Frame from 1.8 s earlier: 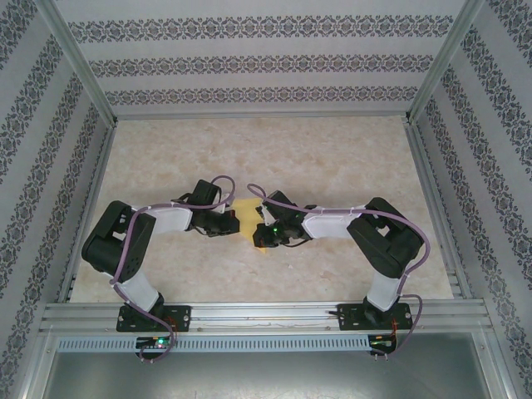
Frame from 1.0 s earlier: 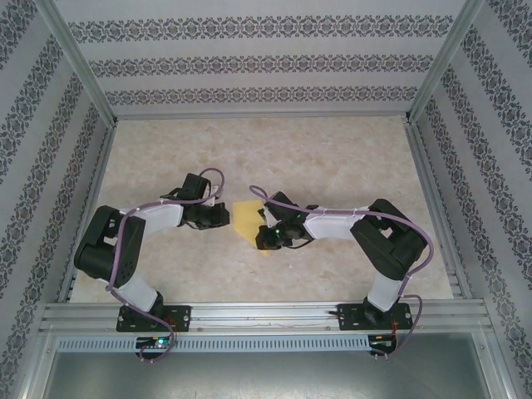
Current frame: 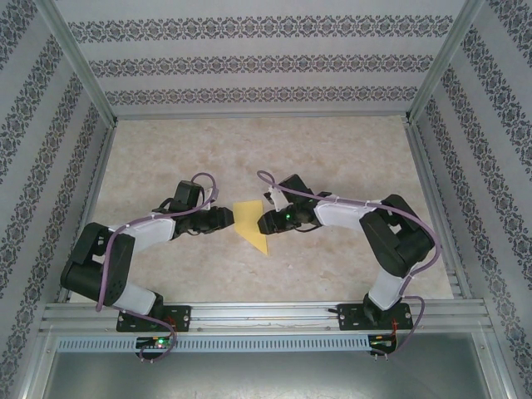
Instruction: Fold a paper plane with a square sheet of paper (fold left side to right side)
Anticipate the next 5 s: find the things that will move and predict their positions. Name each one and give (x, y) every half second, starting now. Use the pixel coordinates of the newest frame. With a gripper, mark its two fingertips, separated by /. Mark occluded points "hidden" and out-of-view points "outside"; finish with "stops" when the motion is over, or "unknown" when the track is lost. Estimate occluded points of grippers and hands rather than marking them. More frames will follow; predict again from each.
robot's left gripper: (227, 223)/(234, 220) (227, 222)/(234, 220) (227, 222)/(234, 220) (228, 221)/(236, 218) (234, 217)/(242, 213) (240, 212)/(240, 212) (243, 207)/(243, 207) (245, 205)/(245, 205) (245, 206)/(245, 206) (238, 207)/(243, 204) (211, 206)/(218, 202)
robot's right gripper: (260, 229)/(269, 227) (257, 229)/(265, 227) (258, 229)/(263, 228) (260, 224)/(260, 224) (261, 224)/(261, 224) (265, 223)/(269, 222) (262, 236)/(275, 229) (256, 241)/(268, 233) (261, 239)/(267, 235) (265, 238)/(265, 238) (262, 240)/(262, 240)

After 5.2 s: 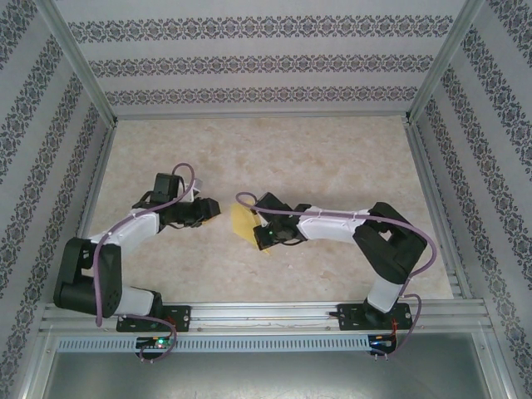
robot's left gripper: (216, 215)/(222, 212) (233, 225)/(240, 221) (244, 220)/(252, 217) (245, 217)/(253, 214) (245, 217)/(253, 215) (245, 217)/(253, 215) (245, 218)/(253, 215) (245, 217)/(253, 215) (245, 217)/(253, 215) (244, 217)/(253, 214) (242, 207)/(247, 206)
robot's right gripper: (260, 240)/(260, 240) (260, 243)/(260, 243) (258, 241)/(258, 241) (258, 242)/(259, 242) (255, 242)/(259, 242) (258, 227)/(265, 228) (257, 227)/(260, 228) (262, 228)/(262, 228) stops

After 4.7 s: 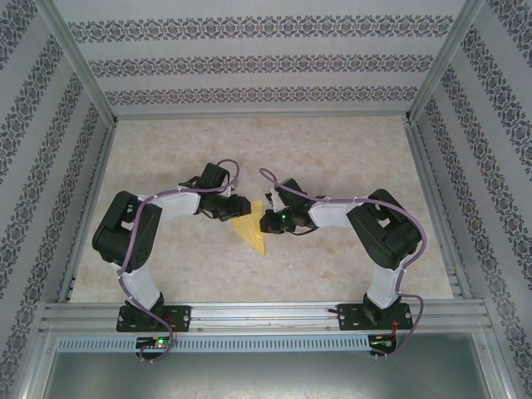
robot's left gripper: (239, 215)/(249, 212) (250, 217)/(252, 217) (253, 223)/(255, 223) stops

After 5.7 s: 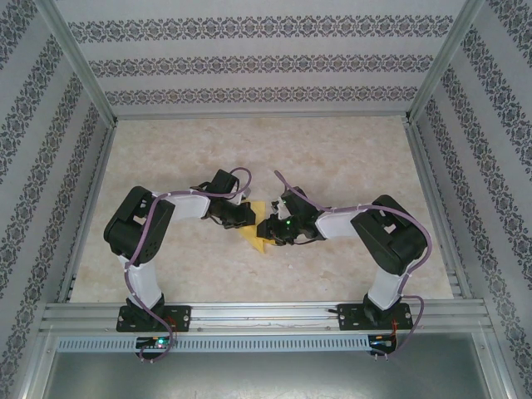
robot's right gripper: (256, 236)/(261, 239) (254, 236)/(259, 238) (254, 236)/(259, 238) (261, 233)/(265, 236) (258, 239)/(258, 239) (257, 243)/(257, 243) (256, 245)/(256, 245) (257, 249)/(257, 249) (258, 251)/(258, 251) stops

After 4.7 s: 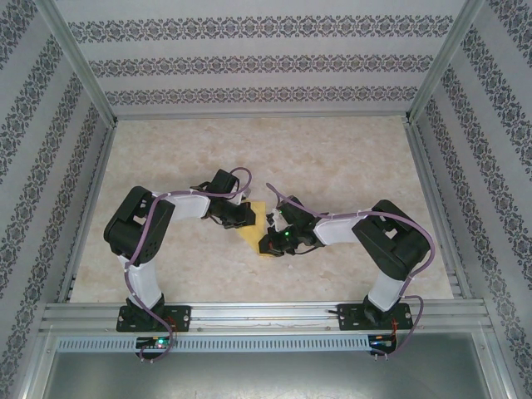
robot's right gripper: (259, 253)/(259, 253) (258, 254)/(258, 254) (257, 247)/(257, 247) (255, 245)/(255, 245) (254, 249)/(254, 249) (254, 250)/(254, 250) (253, 253)/(253, 253) (253, 260)/(253, 260) (258, 246)/(258, 246) (255, 235)/(255, 235) (256, 237)/(256, 237)

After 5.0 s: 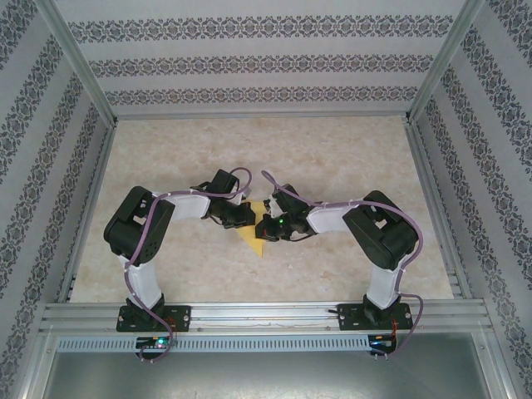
robot's left gripper: (253, 224)/(254, 224) (251, 213)/(252, 212) (251, 226)/(252, 225) (255, 223)/(256, 223) (255, 223)/(256, 222) (255, 221)/(256, 221) (251, 213)/(252, 212) (246, 203)/(247, 203) (229, 190)/(230, 190) (252, 212)/(252, 212) (253, 219)/(253, 219)

